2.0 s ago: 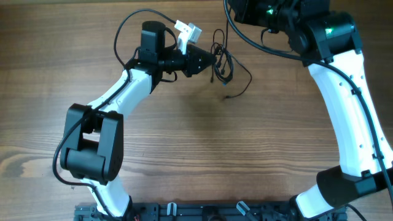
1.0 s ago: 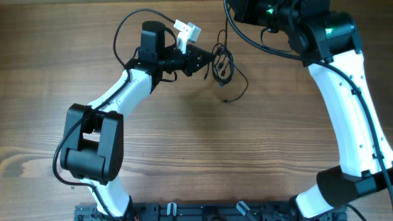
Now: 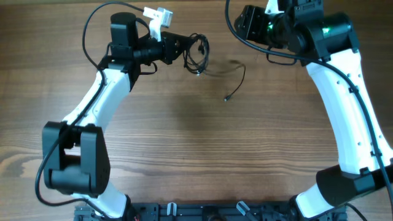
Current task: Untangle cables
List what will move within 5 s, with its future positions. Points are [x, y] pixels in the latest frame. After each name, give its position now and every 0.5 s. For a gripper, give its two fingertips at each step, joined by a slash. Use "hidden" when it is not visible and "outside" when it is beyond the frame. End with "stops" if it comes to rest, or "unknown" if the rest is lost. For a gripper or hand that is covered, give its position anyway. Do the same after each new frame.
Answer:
tangled black cables: [203, 58] [203, 63] [192, 64] [190, 63] [188, 63] [188, 63] [186, 64] [185, 65] [182, 69] [183, 69] [189, 65]
robot's left gripper: [191, 40]/[191, 40] [190, 36]/[190, 36] [184, 30]/[184, 30] [177, 28]/[177, 28] [177, 28]/[177, 28] [177, 26]/[177, 26] [177, 26]/[177, 26] [177, 26]/[177, 26] [177, 26]/[177, 26] [175, 25]/[175, 25] [174, 23]/[174, 23]
robot's right gripper: [235, 25]/[257, 30] [228, 32]/[253, 38] [215, 39]/[228, 39] [200, 40]/[212, 39] [198, 43]/[205, 40] [197, 47]/[203, 44] [199, 42]/[199, 42] [195, 42]/[203, 39] [187, 43]/[194, 39] [189, 52]/[197, 48] [195, 47]/[195, 47]

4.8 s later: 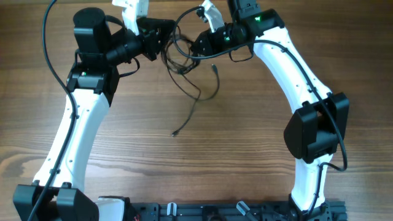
tangled black cables: [186, 68] [193, 61] [194, 57] [201, 47] [210, 56] [212, 72] [211, 68] [209, 66] [210, 65] [212, 63] [228, 61]
robot's left gripper: [174, 24]/[174, 24] [172, 29]/[176, 31] [169, 32]/[179, 37] [172, 37]/[179, 40] [172, 38]/[179, 41] [178, 40]/[186, 43] [191, 46]/[197, 53] [197, 52]/[201, 58] [204, 55]/[205, 56] [202, 58]/[202, 58] [158, 49]/[158, 49]
robot's right gripper: [193, 48]/[195, 48] [201, 41]/[202, 41] [206, 32]/[207, 32] [216, 23]/[217, 23] [243, 39]/[244, 39] [227, 46]/[227, 46] [230, 37]/[231, 37] [222, 37]/[222, 37] [221, 36]/[222, 36] [232, 31]/[232, 31] [259, 22]/[260, 22]

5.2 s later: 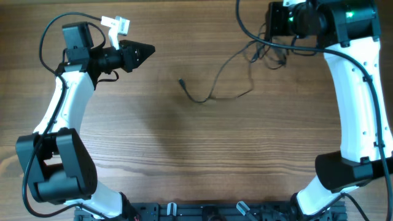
tangled black cables: [252, 62] [220, 56] [216, 58] [212, 61] [210, 61] [209, 59] [206, 57] [204, 55] [200, 52] [194, 47] [184, 49]
robot's left gripper: [154, 48]/[155, 49] [175, 51]/[180, 56] [196, 54]/[202, 61] [192, 50]/[199, 57] [191, 50]/[195, 53] [200, 55]/[200, 55] [191, 52]/[199, 59] [197, 56]/[197, 56] [161, 50]/[161, 50] [137, 49]/[137, 49] [132, 48]/[132, 48]
robot's right gripper: [268, 20]/[268, 20] [251, 21]/[252, 21] [238, 25]/[239, 25] [230, 28]/[230, 28] [227, 29]/[228, 28] [227, 28]/[227, 28] [227, 28]/[227, 28] [226, 27]/[227, 26] [253, 21]/[254, 22] [282, 17]/[283, 17] [294, 18]/[295, 18]

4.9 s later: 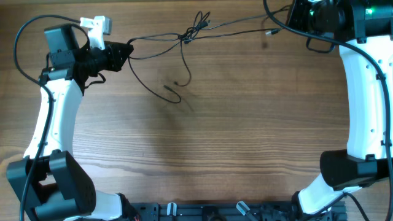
tangled black cables: [189, 44] [174, 67] [181, 77] [194, 72] [194, 72] [195, 64] [195, 61] [195, 60] [201, 56] [205, 57] [189, 63]
robot's left gripper: [131, 47]/[131, 47] [137, 49]/[137, 49] [172, 48]/[172, 48] [182, 44]/[182, 44] [183, 40]/[183, 40] [182, 33]/[182, 33] [182, 31]/[182, 31] [181, 32]/[181, 32] [177, 35]/[177, 35] [177, 43]/[177, 43] [163, 48]/[163, 48]
robot's right gripper: [294, 17]/[294, 17] [284, 18]/[306, 22] [257, 35]/[276, 35] [224, 55]/[232, 53] [193, 59]/[201, 56] [195, 52]/[203, 51] [196, 51]/[203, 51] [199, 51]/[199, 51] [209, 41]/[209, 41] [221, 28]/[222, 28] [254, 10]/[254, 10]

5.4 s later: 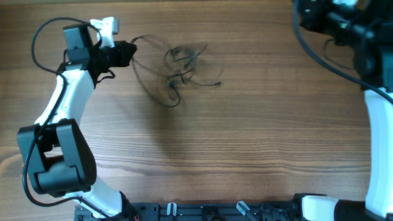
tangled black cables: [175, 69] [172, 71] [178, 75] [191, 78] [185, 80] [181, 83] stops
robot's left gripper: [136, 47]/[136, 47] [132, 47]/[132, 47] [173, 48]/[173, 48] [202, 48]/[214, 56] [175, 36]/[186, 41] [151, 33]/[168, 32] [123, 47]/[144, 42] [122, 55]/[144, 49] stops
robot's right gripper: outside [310, 9]/[310, 9] [307, 17]/[307, 17] [305, 21]/[305, 22] [297, 28]/[297, 28] [264, 38]/[265, 38] [225, 50]/[235, 50] [204, 59]/[215, 58] [202, 60]/[213, 58] [200, 64]/[210, 62] [194, 73]/[204, 70]

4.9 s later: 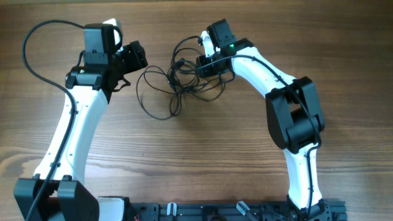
tangled black cables: [181, 83] [181, 83] [181, 83] [181, 83] [181, 83] [181, 83] [183, 81] [189, 77] [196, 72] [195, 71] [194, 69]
robot's left gripper: [123, 57]/[144, 51] [123, 59]/[143, 52] [123, 59]/[143, 53] [123, 59]/[143, 53] [123, 59]/[143, 53] [123, 60]/[143, 54] [123, 60]/[144, 54] [123, 61]/[145, 54] [141, 57]/[165, 53] [155, 60]/[177, 56] [177, 61]/[195, 63]
robot's right gripper: [196, 72]/[206, 69] [191, 73]/[201, 70] [195, 71]/[205, 69] [196, 71]/[206, 70] [195, 71]/[204, 70] [196, 72]/[201, 72] [196, 71]/[196, 71] [211, 29]/[211, 29] [208, 25]/[209, 25] [206, 8]/[206, 8] [208, 7]/[208, 7]

